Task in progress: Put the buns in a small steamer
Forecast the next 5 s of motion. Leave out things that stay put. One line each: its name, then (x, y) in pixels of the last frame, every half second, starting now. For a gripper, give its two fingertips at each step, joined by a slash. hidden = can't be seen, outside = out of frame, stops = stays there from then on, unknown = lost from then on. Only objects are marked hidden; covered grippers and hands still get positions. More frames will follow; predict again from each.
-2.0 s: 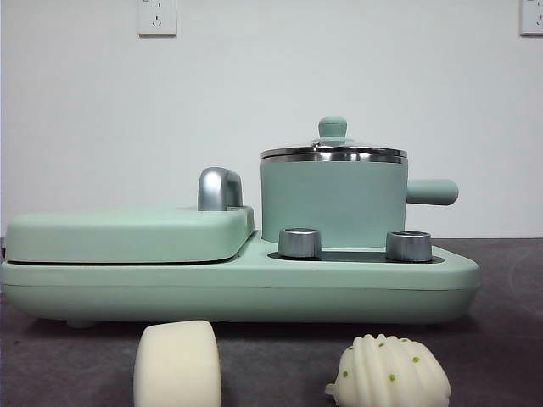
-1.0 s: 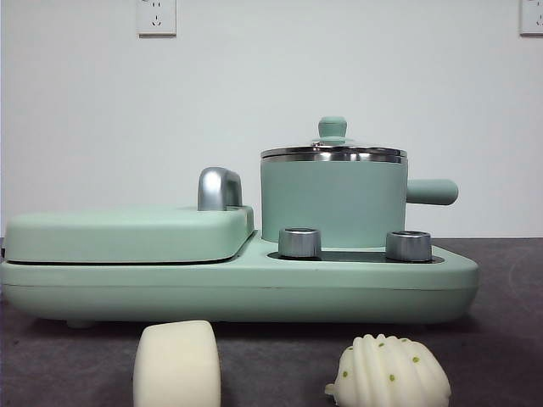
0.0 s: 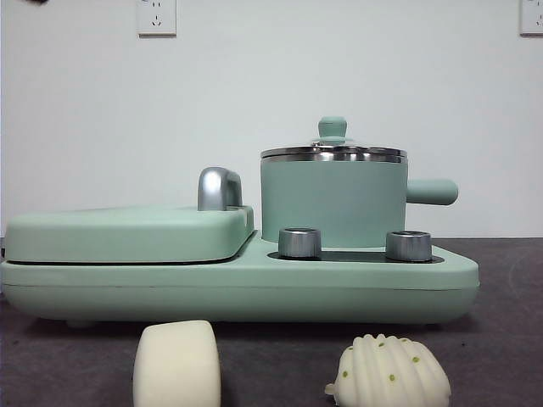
glass lid with green knob: (333, 143) (333, 143) (333, 143) (333, 143) (333, 143) (333, 143) (333, 143) (334, 143) (334, 143) (327, 122) (286, 109)
left gripper: (43, 3)/(48, 0) outside (68, 10)/(75, 7) (99, 32)/(105, 29) (162, 52)/(175, 44) (227, 61)/(270, 34) (285, 97)/(342, 69) (309, 129)/(359, 114) (318, 136)/(351, 131) (313, 111)/(340, 107) (274, 95)/(299, 93)

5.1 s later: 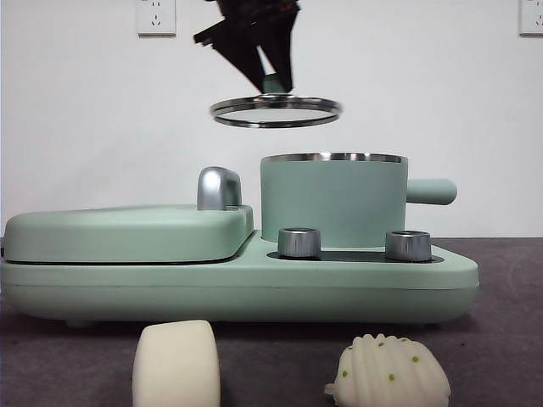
glass lid with green knob: (276, 107) (195, 117) (147, 120) (141, 120) (139, 120) (140, 120) (141, 120) (141, 120) (140, 120) (144, 120) (149, 120)
plain white bun: (177, 370) (177, 370) (178, 370) (186, 368) (204, 235) (305, 92) hidden hidden hidden hidden hidden
left gripper: (264, 93)/(288, 92) (186, 106)/(209, 105) (138, 109)/(162, 108) (132, 109)/(156, 108) (131, 109)/(155, 109) (131, 109)/(155, 109) (132, 109)/(156, 109) (131, 109)/(156, 109) (131, 109)/(156, 109) (135, 109)/(159, 109) (140, 109)/(164, 109)
right gripper: outside (347, 21)/(428, 105) (138, 242)/(268, 263) (148, 349)/(234, 339) (174, 219)/(235, 212) (293, 99)/(325, 100) (297, 166)/(329, 168) (279, 125)/(340, 140) (325, 22)/(396, 52) (390, 162)/(485, 183) (356, 386)/(459, 358)

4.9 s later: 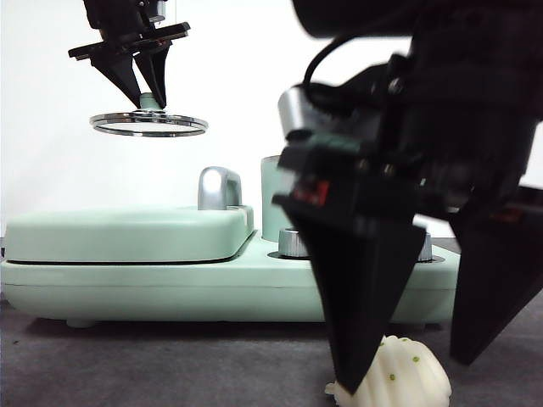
glass lid with green knob: (149, 120) (150, 120) (150, 120) (150, 120) (150, 120) (150, 120) (190, 118) (266, 109) (324, 98) (333, 100) (340, 123)
ridged bun with green specks: (390, 376) (400, 351) (376, 78) (363, 160) hidden hidden hidden hidden hidden hidden hidden
left gripper: (140, 109)/(164, 109) (142, 109)/(165, 109) (142, 109)/(165, 109) (142, 109)/(165, 109) (141, 109)/(165, 109) (141, 109)/(165, 109) (180, 105)/(204, 104) (253, 94)/(279, 93) (307, 79)/(339, 77) (314, 83)/(346, 80) (323, 111)/(353, 107)
right gripper: (350, 393)/(461, 364) (382, 361)/(450, 337) (362, 80)/(406, 74) (347, 163)/(374, 161) (346, 159)/(378, 159) (333, 78)/(387, 85) outside outside outside outside outside

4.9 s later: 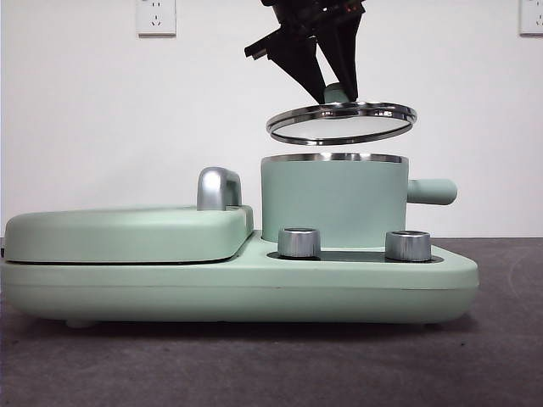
glass lid with green knob: (341, 120) (335, 139) stops
left gripper: (323, 105)/(354, 102) (320, 131)/(350, 130) (321, 136)/(350, 133) (307, 141)/(368, 136) outside outside outside outside outside outside outside

